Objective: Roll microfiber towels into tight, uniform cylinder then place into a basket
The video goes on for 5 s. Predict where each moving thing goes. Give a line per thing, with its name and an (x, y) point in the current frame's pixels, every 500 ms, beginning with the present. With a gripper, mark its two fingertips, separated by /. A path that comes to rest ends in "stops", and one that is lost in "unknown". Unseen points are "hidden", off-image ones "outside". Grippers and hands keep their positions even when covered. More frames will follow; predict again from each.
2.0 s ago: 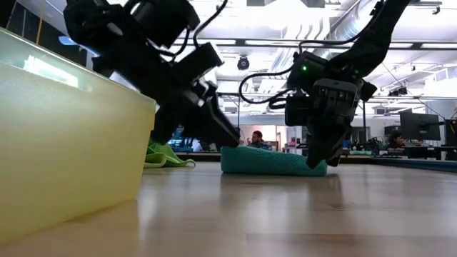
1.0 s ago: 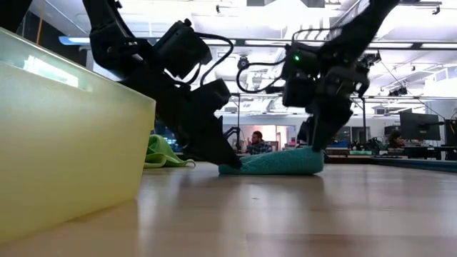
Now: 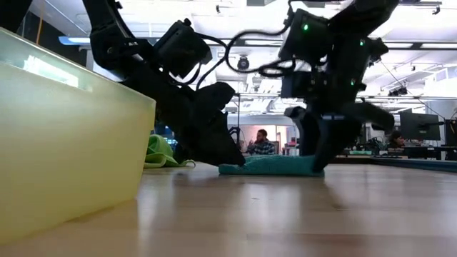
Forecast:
teal microfiber towel: (272, 166) (271, 165) (266, 163) (264, 162) (262, 162) (257, 161) (252, 161) (252, 162) (249, 162) (247, 161) (254, 161)
robot's left gripper: (233, 176)/(240, 171) (234, 151)/(240, 143) (239, 126)/(240, 128) (235, 150)/(235, 161) (234, 164)/(235, 166) (214, 180)/(214, 179) (215, 180)/(215, 180) (217, 179)/(218, 179) (217, 179)/(220, 176) (201, 155)/(201, 154) (229, 123)/(228, 123)
robot's right gripper: (314, 170)/(303, 166) (316, 176)/(315, 175) (304, 166)/(303, 166) (300, 164)/(300, 164) (298, 163)/(298, 163) (301, 150)/(295, 155) (296, 137)/(283, 133) (294, 166)/(285, 160) (298, 179)/(292, 175) (300, 182)/(299, 182) (303, 172)/(303, 172)

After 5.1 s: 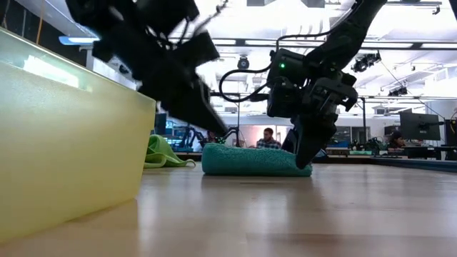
robot's left gripper: (227, 137)/(226, 138) (224, 160)/(223, 164) (228, 157)/(225, 162) (222, 166)/(221, 174) (215, 179)/(216, 179) (212, 180)/(215, 178) (212, 180)/(216, 178) (215, 178)/(219, 173) (213, 174)/(218, 166) (212, 138)/(211, 131) (234, 128)/(233, 129)
robot's right gripper: (303, 172)/(303, 172) (301, 171)/(301, 171) (300, 170)/(300, 170) (300, 170)/(300, 170) (327, 151)/(321, 158) (310, 145)/(296, 141) (294, 172)/(285, 164) (296, 177)/(285, 168) (291, 175)/(290, 174) (307, 171)/(307, 171) (305, 165)/(305, 165)

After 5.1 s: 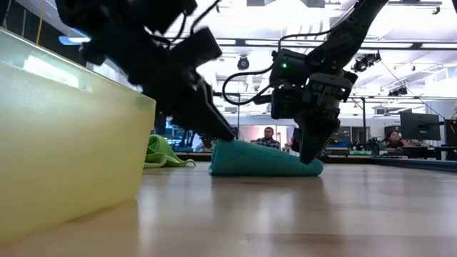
robot's left gripper: (234, 138)/(234, 142) (218, 171)/(221, 176) (215, 176)/(221, 177) (214, 178)/(220, 178) (216, 178)/(222, 177) (217, 178)/(223, 177) (220, 177)/(226, 175) (220, 172)/(226, 168) (217, 145)/(217, 142) (238, 147)/(244, 148) (236, 174)/(240, 172)
robot's right gripper: (303, 164)/(303, 164) (301, 160)/(300, 163) (317, 122)/(305, 132) (308, 163)/(295, 156) (330, 158)/(318, 153) (303, 129)/(295, 128) (295, 165)/(284, 157) (299, 181)/(292, 177) (300, 179)/(299, 179) (303, 164)/(303, 165) (303, 163)/(300, 165)

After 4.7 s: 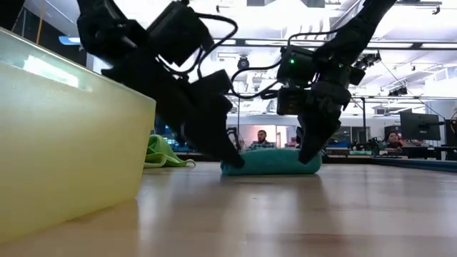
teal microfiber towel: (271, 162) (272, 161) (272, 161) (270, 162) (267, 163) (266, 159) (266, 158) (270, 161) (270, 162) (262, 156) (215, 136)
robot's left gripper: (236, 165)/(242, 167) (232, 181)/(233, 180) (230, 182)/(232, 180) (231, 181)/(234, 179) (238, 173)/(240, 171) (232, 142)/(235, 137) (253, 123)/(257, 125) (263, 157)/(267, 163) (254, 179)/(256, 180) (252, 162)/(253, 163) (209, 48)/(209, 47)
robot's right gripper: (302, 163)/(302, 164) (317, 155)/(311, 159) (306, 133)/(296, 132) (307, 161)/(295, 155) (307, 182)/(296, 176) (303, 181)/(299, 179) (303, 178)/(302, 178) (305, 174)/(305, 175) (305, 160)/(302, 165) (314, 117)/(309, 125) (315, 114)/(310, 121)

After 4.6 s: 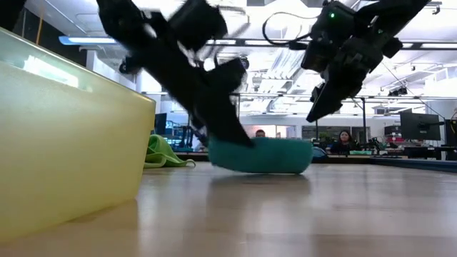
teal microfiber towel: (260, 155) (203, 131) (147, 107) (101, 89) hidden hidden hidden hidden hidden hidden hidden
robot's left gripper: (252, 145)/(253, 145) (180, 35)/(178, 33) (70, 1)/(67, 0) (25, 115)/(20, 117) outside outside (34, 88)/(3, 91) (127, 103)/(123, 108) (161, 123)/(163, 125) (157, 137)/(159, 138) (158, 144)/(158, 147)
robot's right gripper: (314, 112)/(309, 120) (315, 113)/(310, 120) (310, 118)/(307, 122) (308, 119)/(306, 123) (301, 114)/(300, 118) (301, 114)/(300, 118) (301, 114)/(300, 119) (302, 114)/(300, 118) (302, 115)/(300, 119) (291, 106)/(290, 110) (291, 105)/(289, 109)

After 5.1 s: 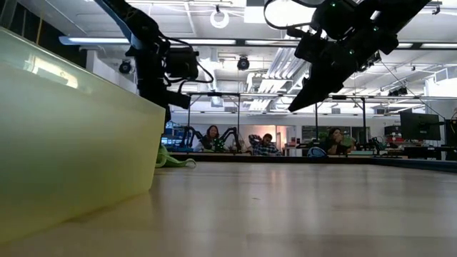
green microfiber towel: (150, 152) (170, 142) (185, 135) (192, 133) (192, 133) (192, 133) (192, 133) (204, 140) (241, 150) (280, 154) (304, 159)
robot's left gripper: (158, 146)/(159, 149) (184, 126)/(184, 126) (211, 97)/(211, 97) (214, 95)/(214, 95) (213, 95)/(213, 95) (214, 94)/(214, 94) (214, 94)/(214, 94) (214, 94)/(215, 94) (235, 80)/(237, 77) (260, 101)/(261, 101) (247, 157)/(247, 160)
robot's right gripper: (291, 106)/(289, 109) (278, 97)/(279, 99) (252, 111)/(256, 113) (232, 128)/(236, 130) (232, 125)/(237, 129) (228, 123)/(235, 128) (230, 130)/(231, 131) (242, 133)/(242, 133) (311, 111)/(311, 111) (347, 108)/(347, 108) (367, 119)/(367, 119)

